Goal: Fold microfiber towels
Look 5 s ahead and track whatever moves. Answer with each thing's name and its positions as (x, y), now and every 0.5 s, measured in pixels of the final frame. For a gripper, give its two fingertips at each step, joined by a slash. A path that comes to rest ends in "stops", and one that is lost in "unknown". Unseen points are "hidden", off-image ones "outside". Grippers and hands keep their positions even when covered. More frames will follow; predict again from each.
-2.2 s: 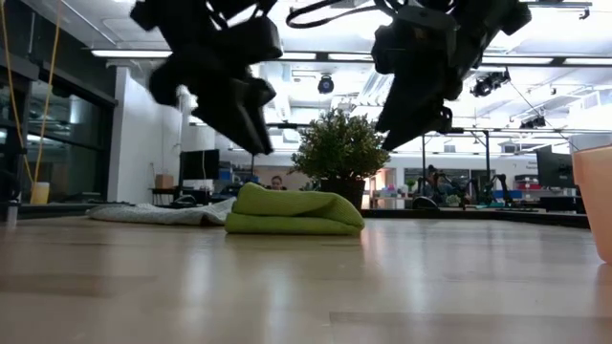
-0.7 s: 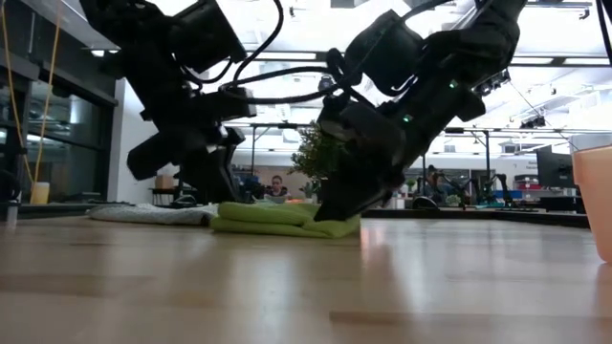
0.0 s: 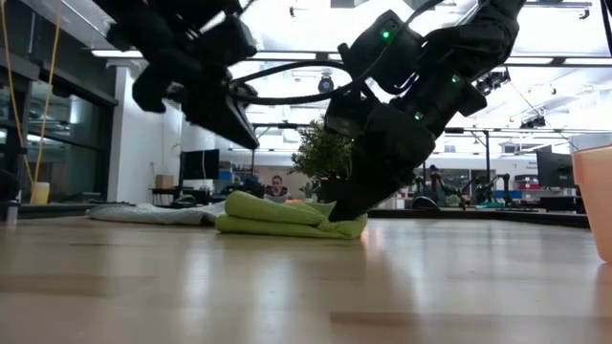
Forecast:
green microfiber towel: (290, 218) (290, 221) (292, 219) (299, 219) stops
robot's left gripper: (258, 151)/(258, 151) (252, 210)/(252, 210) (244, 224)/(244, 224) (264, 161)/(264, 161) (260, 228)/(260, 228) (255, 243)/(255, 243) (261, 240)/(261, 240) (261, 241)/(261, 241) (267, 228)/(267, 228) (281, 139)/(281, 139) (254, 70)/(254, 70)
robot's right gripper: (331, 227)/(331, 227) (340, 230)/(340, 230) (349, 236)/(349, 236) (353, 231)/(353, 231) (356, 232)/(356, 232) (398, 200)/(398, 200) (357, 218)/(357, 218) (394, 237)/(394, 237) (448, 195)/(448, 195) (428, 149)/(428, 149) (393, 184)/(408, 203)

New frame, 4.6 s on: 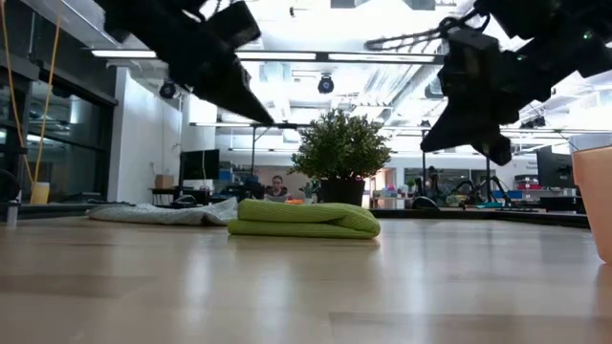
green microfiber towel: (303, 220) (303, 220) (303, 220) (317, 215) (413, 213) (528, 206) (576, 188) (593, 158) hidden hidden hidden
robot's left gripper: (273, 125)/(273, 125) (248, 54)/(248, 54) (231, 45)/(231, 45) outside outside outside outside outside outside outside (218, 3)/(218, 3)
robot's right gripper: (421, 148)/(421, 148) (384, 200)/(408, 226) (332, 212)/(371, 243) (359, 234)/(362, 235) (465, 203)/(466, 203) (607, 139)/(607, 139) outside outside outside outside outside

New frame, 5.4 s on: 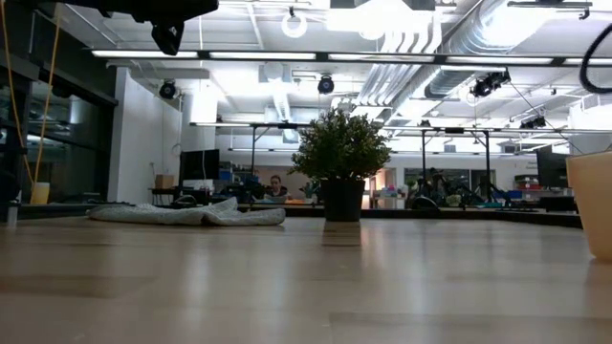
grey microfiber towel: (186, 215) (186, 215) (186, 215) (186, 215) (186, 215) (222, 216) (267, 218) (276, 218) (277, 218) (280, 214) (271, 165)
robot's left gripper: (218, 3)/(218, 3) (220, 4)/(220, 4) (235, 29)/(234, 26) (230, 7)/outside (229, 5)/outside (227, 9)/outside (177, 146)/(171, 140) (157, 192)/(146, 198) (149, 216)/(140, 224) (152, 213)/(151, 213) (186, 107)/(185, 107)
robot's right gripper: outside (484, 89)/(499, 120) (319, 120)/(328, 135) (263, 184)/(280, 191) (262, 217)/(279, 221) (325, 207)/(325, 207) (384, 198)/(384, 198) (379, 197)/(379, 197) (374, 196)/(374, 196) (381, 185)/(381, 185) (382, 90)/(382, 90)

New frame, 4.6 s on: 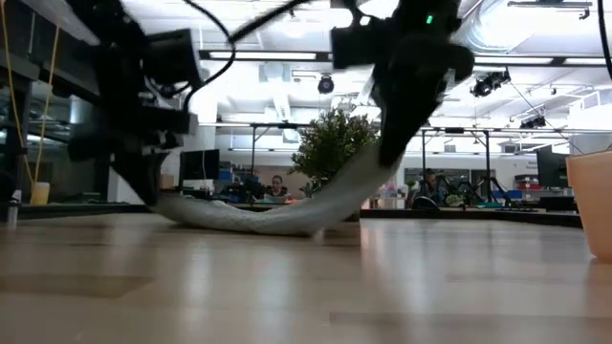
grey microfiber towel: (281, 212) (269, 153) (306, 126) (296, 121) (253, 149) (274, 147) (294, 131) (296, 121) (287, 151) (292, 179) (297, 206)
robot's left gripper: (155, 202)/(154, 203) (187, 85)/(187, 85) (187, 37)/(187, 37) (163, 30)/(163, 30) (74, 87)/(73, 87) (8, 109)/(8, 109) (195, 42)/(195, 42) (156, 26)/(156, 26) (93, 100)/(93, 100) (114, 145)/(114, 145) (163, 183)/(163, 183)
robot's right gripper: (385, 164)/(385, 164) (381, 83)/(381, 83) (403, 49)/(403, 49) (404, 36)/(404, 36) (427, 64)/(427, 64) (471, 128)/(471, 128) (418, 68)/(418, 68) (411, 32)/(411, 32) (455, 98)/(455, 98) (445, 144)/(445, 144) (430, 185)/(430, 185)

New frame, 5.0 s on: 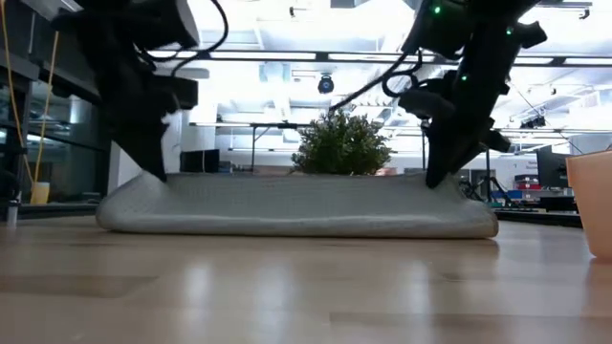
grey microfiber towel: (297, 206) (302, 208) (307, 209) (310, 212) (312, 216) (310, 221) (304, 225) (304, 225) (304, 225) (302, 223) (297, 220)
robot's left gripper: (163, 183)/(163, 183) (182, 181)/(182, 181) (182, 194)/(182, 194) (183, 189)/(183, 189) (183, 183)/(184, 190) (192, 186)/(192, 191) (213, 159)/(218, 159) (199, 209)/(206, 207) (195, 214)/(203, 213) (197, 196)/(197, 196) (181, 177)/(181, 177)
robot's right gripper: (430, 185)/(430, 185) (428, 187)/(428, 187) (426, 184)/(426, 184) (425, 184)/(425, 184) (424, 184)/(424, 184) (420, 185)/(424, 185) (411, 161)/(432, 166) stops

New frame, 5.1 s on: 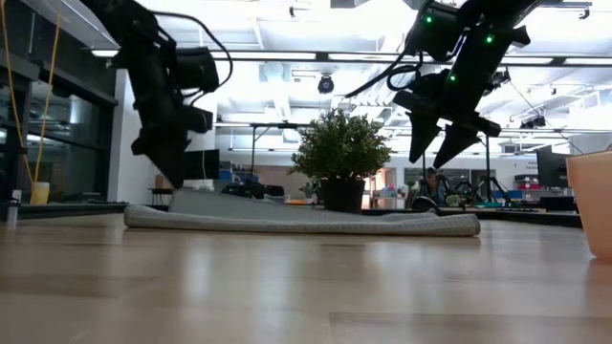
grey microfiber towel: (296, 220) (294, 224) (294, 224) (294, 224) (294, 224) (296, 224) (296, 224) (281, 224) (277, 224) (283, 224) (287, 226)
robot's left gripper: (177, 185)/(177, 185) (169, 213)/(169, 213) (184, 184)/(190, 183) (214, 172)/(221, 163) (208, 205)/(215, 199) (211, 225)/(219, 219) (213, 224)/(220, 219) (190, 219)/(193, 216) (230, 187)/(234, 182) (286, 223)/(294, 218) (299, 238)/(305, 234)
robot's right gripper: (412, 161)/(434, 165) (412, 161)/(435, 166) (419, 167)/(442, 172) (410, 202)/(435, 222) (402, 194)/(425, 216) (396, 186)/(418, 209) (393, 178)/(413, 200) (403, 186)/(426, 206) (397, 196)/(420, 218) (387, 191)/(409, 215) (386, 197)/(409, 221)

